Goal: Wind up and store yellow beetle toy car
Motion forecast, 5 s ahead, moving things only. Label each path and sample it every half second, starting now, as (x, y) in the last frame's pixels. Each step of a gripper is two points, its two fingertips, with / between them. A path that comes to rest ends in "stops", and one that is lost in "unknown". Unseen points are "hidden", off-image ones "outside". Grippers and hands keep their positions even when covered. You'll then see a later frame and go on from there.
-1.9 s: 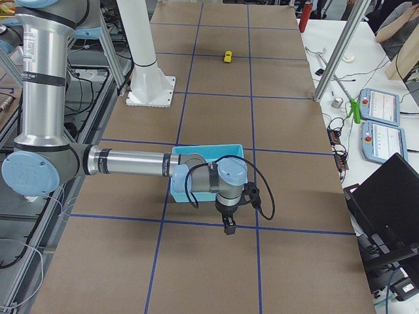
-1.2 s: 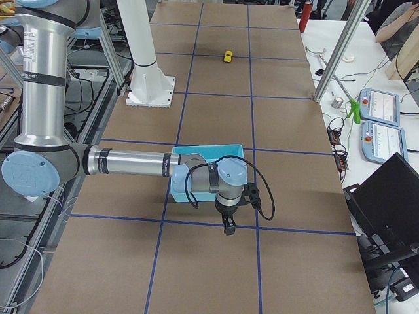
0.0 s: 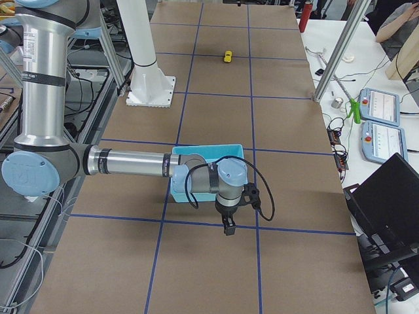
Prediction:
robot's left gripper: (245, 2)/(240, 7) (246, 12)/(239, 16) (237, 31)/(226, 33) (225, 45)/(214, 46) (228, 47)/(215, 47) (234, 45)/(221, 45) (237, 48)/(225, 48) (238, 51)/(226, 51) (236, 54)/(224, 53) (235, 55)/(223, 55) (234, 54)/(228, 54)

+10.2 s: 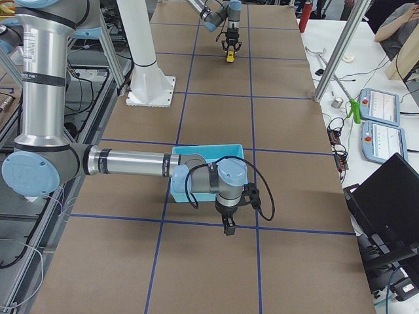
yellow beetle toy car: (230, 56) (230, 55) (230, 54) (230, 53) (230, 57) (230, 69) (229, 81) (229, 88) stops
robot's left gripper: (235, 57)/(229, 56) (235, 55)/(229, 55) (235, 54)/(229, 54) (235, 53)/(229, 53) (237, 52)/(227, 51) (240, 50)/(228, 50) (242, 39)/(230, 40) (241, 27)/(230, 29) (245, 11)/(235, 14) outside/(236, 1) outside
robot's right gripper: (221, 210)/(227, 231) (221, 210)/(227, 231) (221, 210)/(227, 231) (221, 210)/(227, 231) (221, 210)/(226, 231) (221, 210)/(227, 231) (221, 210)/(227, 231) (221, 210)/(227, 231) (221, 210)/(227, 232) (232, 198)/(240, 219) (245, 161)/(257, 176)

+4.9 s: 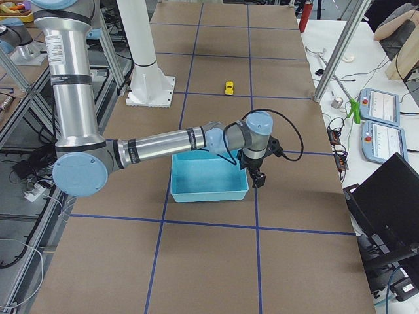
robot's right gripper: (243, 171)/(254, 188) (252, 130)/(266, 142) (249, 111)/(265, 120) (229, 100)/(244, 108) (222, 91)/(238, 96) (231, 90)/(247, 93) (233, 83)/(248, 85) (224, 81)/(239, 82) (219, 85)/(234, 85) (225, 85)/(239, 85) (221, 85)/(235, 86)

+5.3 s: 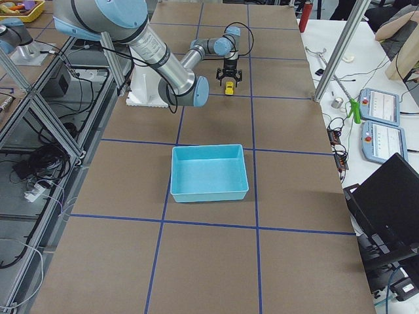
yellow beetle toy car: (229, 88) (229, 88) (229, 87) (229, 87) (239, 87) (249, 86) (250, 101) (250, 118) (240, 139) (230, 160) (223, 176)
robot's right gripper: (221, 86)/(235, 87) (222, 89)/(236, 90) (223, 91)/(235, 91) (225, 90)/(233, 90) (230, 87)/(237, 87) (244, 89)/(252, 89) (251, 101)/(260, 102) (247, 119)/(256, 121) (230, 151)/(240, 155) (220, 166)/(230, 170) (217, 162)/(235, 171)

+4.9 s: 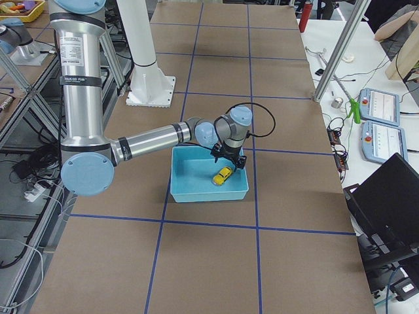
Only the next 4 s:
robot's right gripper: (217, 162)/(234, 171) (224, 168)/(242, 178) (230, 197)/(243, 217) (224, 213)/(229, 238) (227, 212)/(225, 237) stops

